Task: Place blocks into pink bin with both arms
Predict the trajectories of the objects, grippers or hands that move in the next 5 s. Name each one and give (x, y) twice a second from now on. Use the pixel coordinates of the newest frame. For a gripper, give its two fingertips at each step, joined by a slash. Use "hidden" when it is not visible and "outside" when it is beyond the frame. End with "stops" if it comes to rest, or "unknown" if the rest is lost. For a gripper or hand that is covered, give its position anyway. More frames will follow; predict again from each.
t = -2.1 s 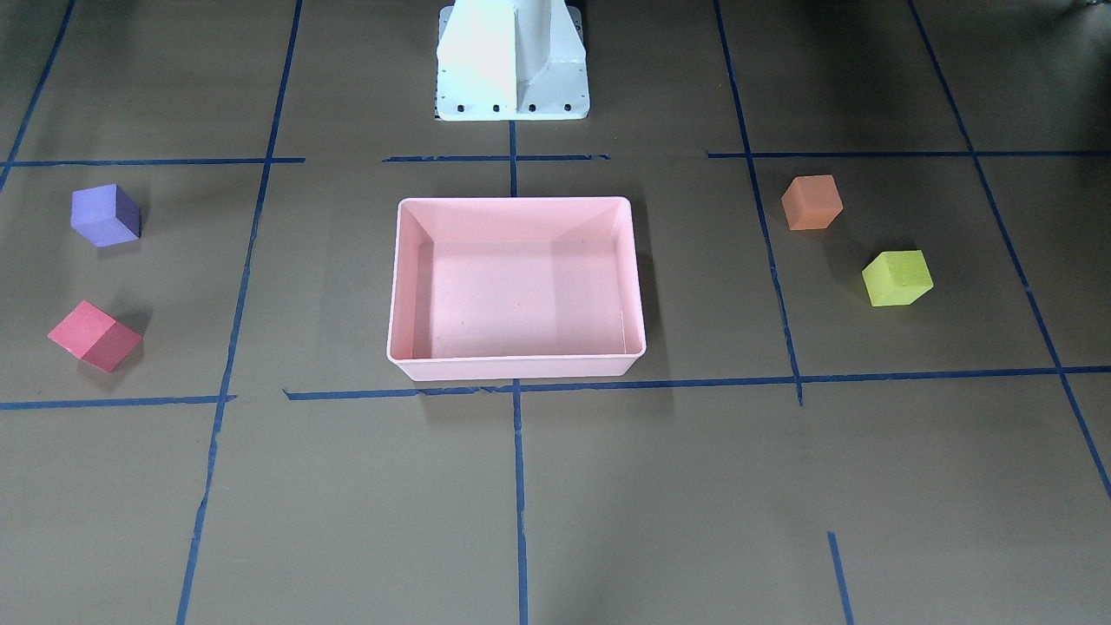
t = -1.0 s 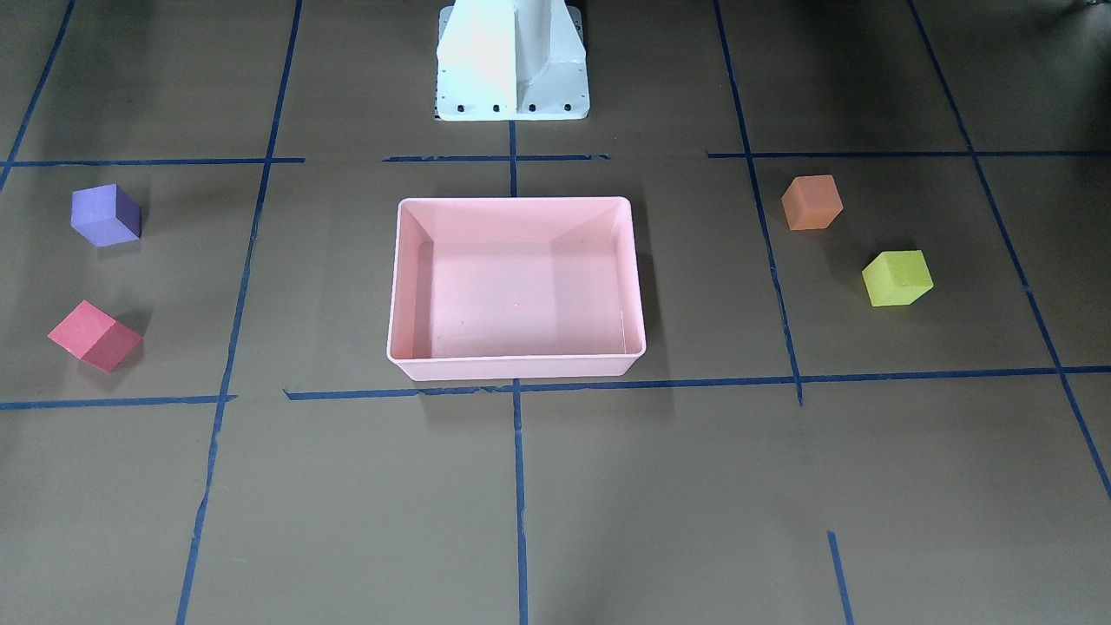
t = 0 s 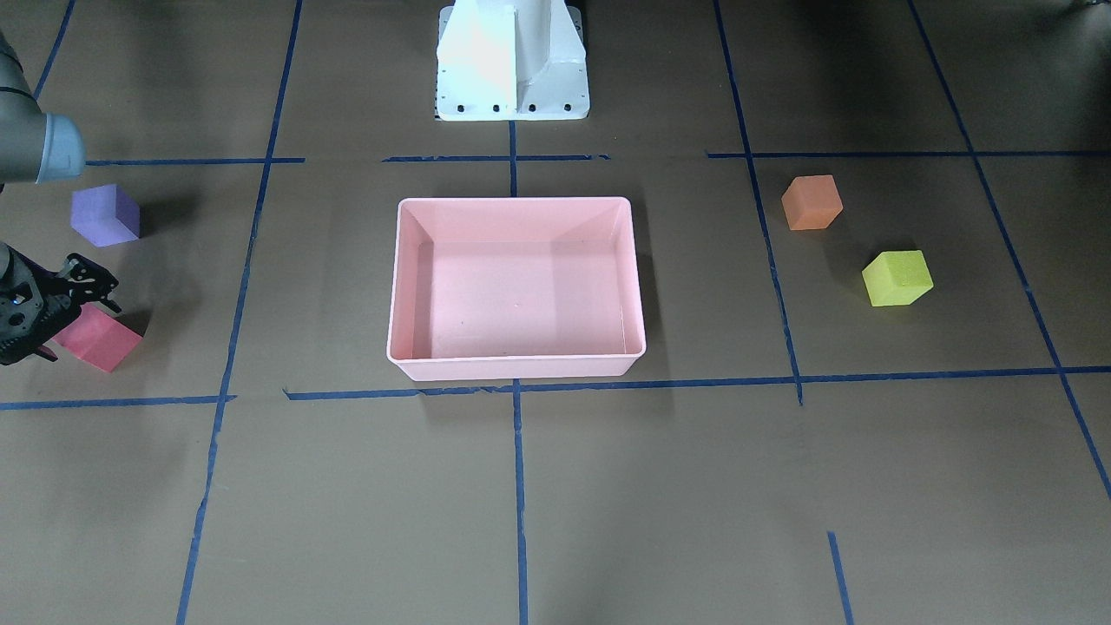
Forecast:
red block: (95, 337) (109, 334) (144, 325) (238, 303) (402, 250) (464, 259) (508, 280) (517, 285) stops
yellow block: (897, 278) (897, 278) (897, 278) (897, 278) (897, 278) (897, 278) (897, 278) (897, 278) (897, 278) (897, 278) (871, 290)
robot's left gripper: outside outside outside outside outside outside/(1089, 209) (1053, 247)/(992, 231) (979, 262)/(923, 258) (932, 273)/(879, 271) (916, 276)/(870, 276) (893, 286)/(860, 285)
robot's right gripper: (115, 310)/(56, 354) (137, 313)/(91, 351) (153, 316)/(115, 345) (265, 295)/(221, 312) (435, 251)/(389, 251) (506, 226)/(447, 222) (482, 233)/(413, 234) (398, 243)/(324, 253) (369, 249)/(294, 260) (359, 251)/(285, 261) (346, 245)/(271, 258)

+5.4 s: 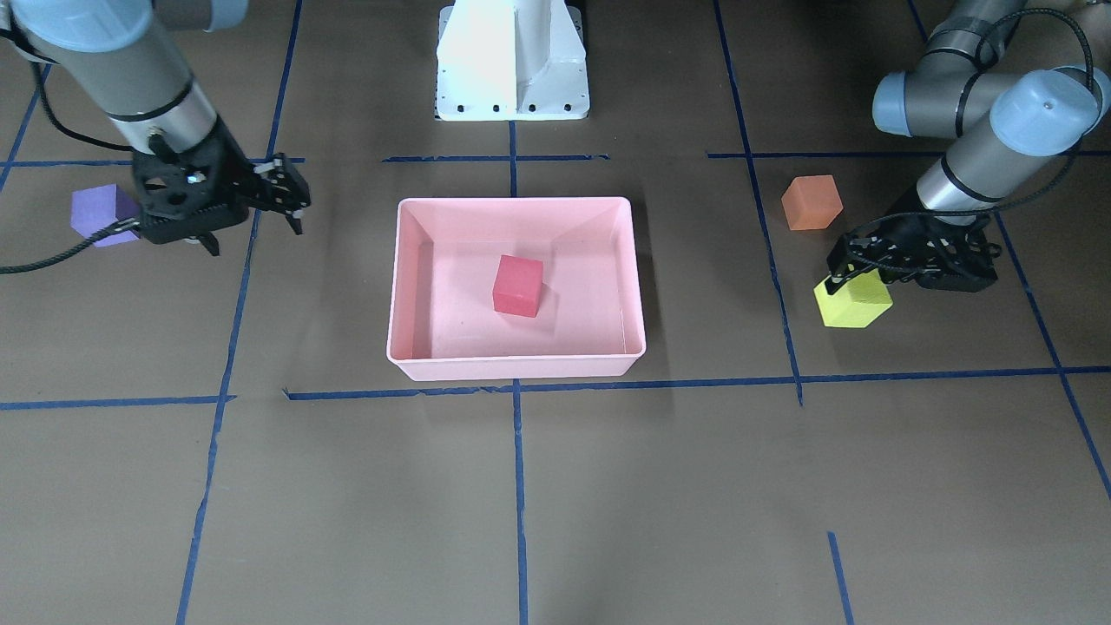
yellow block: (852, 299) (750, 297) (628, 287) (578, 314) (580, 339) stops
purple block: (106, 215) (106, 215) (106, 215) (106, 215) (106, 215) (106, 215) (106, 215) (142, 218) (189, 222) (236, 226) (353, 221)
robot's left gripper: (859, 297)/(828, 295) (757, 295)/(723, 295) (612, 265)/(574, 266) (602, 253)/(537, 255) (600, 251)/(535, 252) (599, 248)/(534, 249) (599, 247)/(535, 248) (600, 247)/(536, 248) (622, 243)/(558, 241) (699, 238)/(635, 223) (826, 247)/(761, 228)
robot's right gripper: (296, 230)/(221, 249) (188, 202)/(114, 228) (132, 187)/(64, 214) (111, 207)/(46, 229) (99, 205)/(35, 218) (114, 200)/(52, 213) (130, 200)/(69, 214) (142, 202)/(96, 213) (173, 204)/(134, 216) (265, 210)/(222, 219) (403, 198)/(359, 201)

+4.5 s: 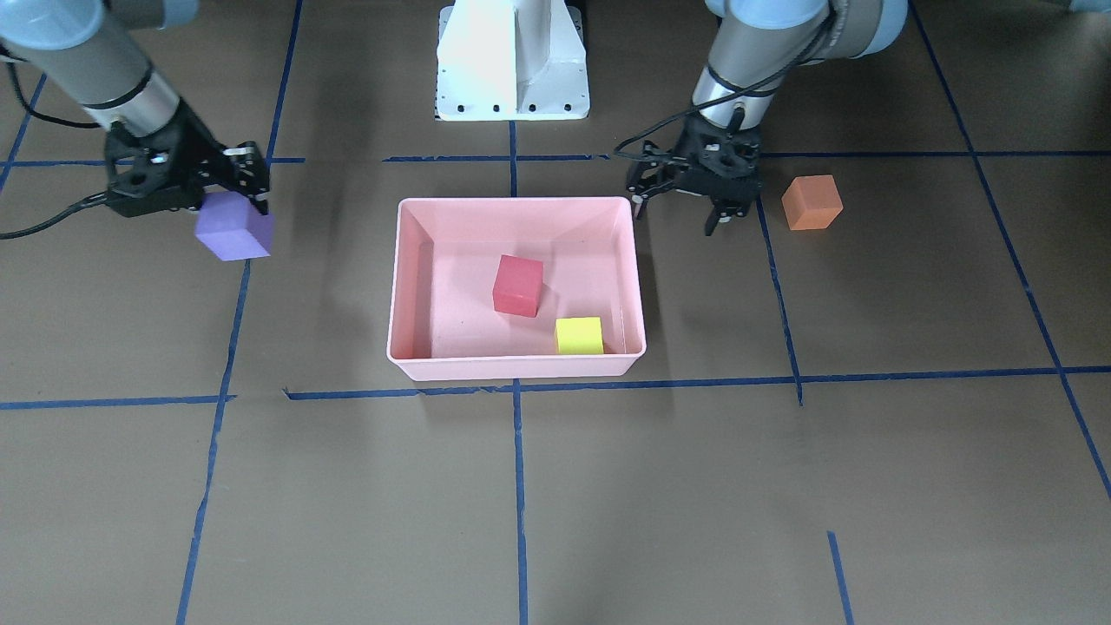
purple block: (234, 226) (351, 221) (436, 223) (437, 244) (437, 254) stops
orange block: (812, 201) (812, 201) (812, 201) (812, 201) (813, 202) (814, 203) (786, 200) (727, 192) (668, 185) (622, 214) (581, 260)
robot's left gripper: (697, 238)/(633, 223) (824, 248)/(759, 228) (901, 226)/(839, 214) (887, 209)/(832, 209) (844, 196)/(792, 198) (836, 206)/(785, 210) (820, 209)/(786, 212) (791, 201)/(757, 200) (693, 192)/(656, 191) (622, 217)/(580, 218) (674, 218)/(604, 211)
robot's right gripper: (262, 210)/(219, 219) (401, 198)/(357, 201) (474, 205)/(421, 204) (478, 202)/(409, 201) (464, 203)/(396, 202) (457, 200)/(388, 201) (447, 202)/(377, 205) (386, 209)/(312, 220) (266, 221)/(187, 242) (125, 209)/(39, 238) outside

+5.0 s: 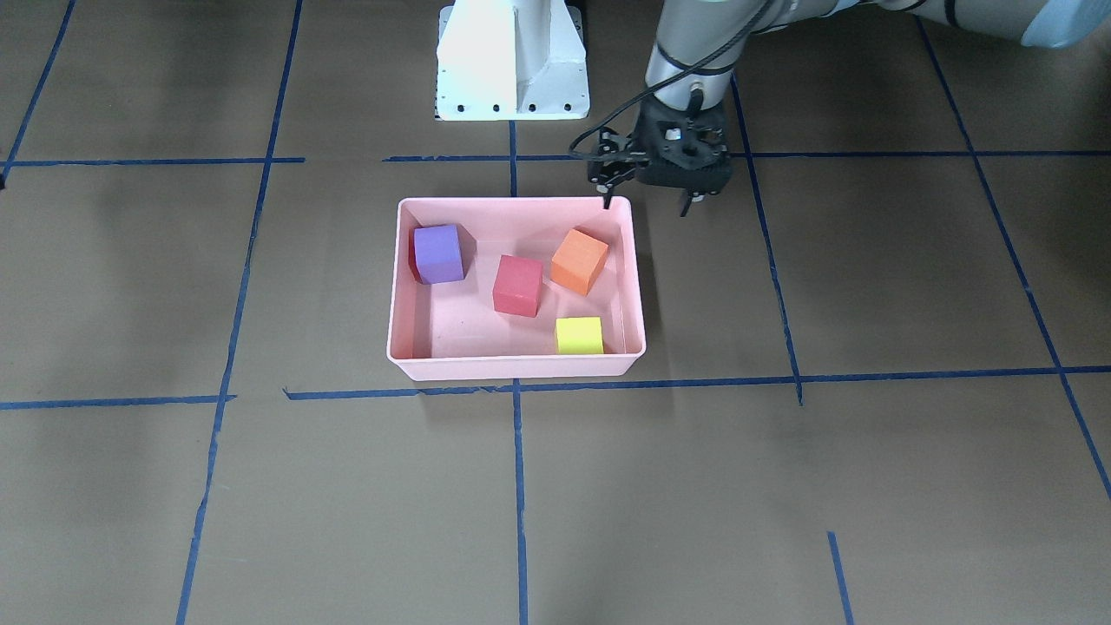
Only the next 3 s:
robot's left gripper: (675, 218)/(606, 211) (818, 243)/(745, 226) (1052, 243)/(976, 223) outside/(1099, 180) outside/(1104, 160) stops

